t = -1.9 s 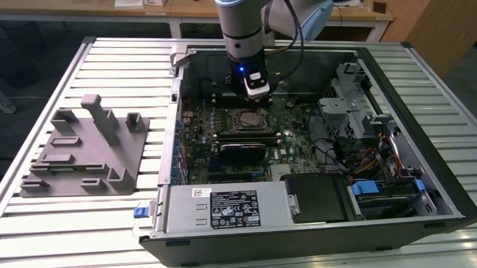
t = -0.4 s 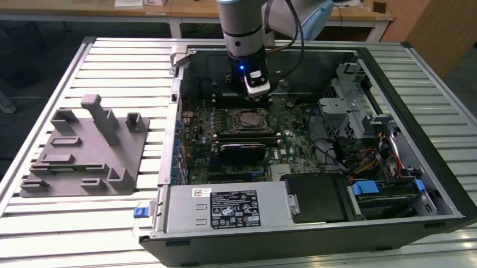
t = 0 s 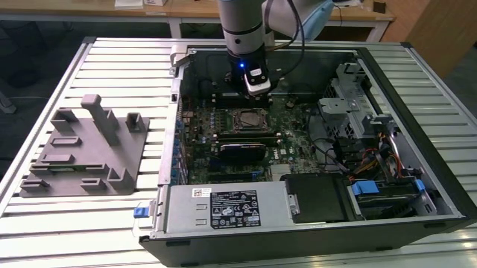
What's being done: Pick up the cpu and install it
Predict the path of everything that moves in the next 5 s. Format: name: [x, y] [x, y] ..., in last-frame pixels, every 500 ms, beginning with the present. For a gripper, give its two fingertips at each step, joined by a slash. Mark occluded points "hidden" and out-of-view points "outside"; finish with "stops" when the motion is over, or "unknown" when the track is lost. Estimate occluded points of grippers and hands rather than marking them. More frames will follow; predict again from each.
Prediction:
gripper: [254, 104]/[254, 104] [254, 104]/[254, 104] [253, 105]/[252, 104] [250, 106]/[249, 106] [250, 110]/[250, 110] [251, 113]/[251, 113] [252, 116]/[251, 116] [250, 117]/[250, 117] [250, 117]/[250, 116] [250, 114]/[250, 114] [251, 110]/[251, 109]

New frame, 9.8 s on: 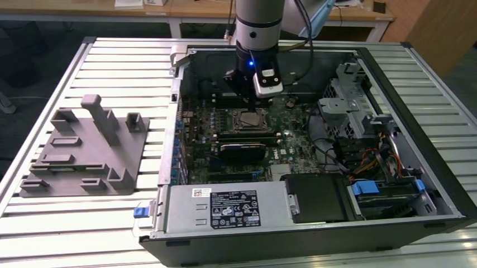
gripper: [252, 109]/[251, 109] [252, 109]/[251, 109] [252, 110]/[252, 110] [252, 112]/[252, 112] [253, 115]/[252, 115] [253, 118]/[253, 118] [253, 119]/[253, 119] [253, 120]/[253, 120] [253, 121]/[252, 121] stops

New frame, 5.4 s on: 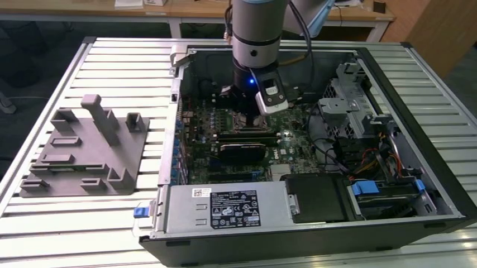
gripper: [249, 123]/[249, 123] [249, 124]/[248, 124] [248, 125]/[248, 125] [248, 125]/[247, 125] [247, 125]/[246, 125] [242, 126]/[242, 126] [242, 126]/[242, 126] [242, 127]/[241, 127] [241, 129]/[241, 129] stops

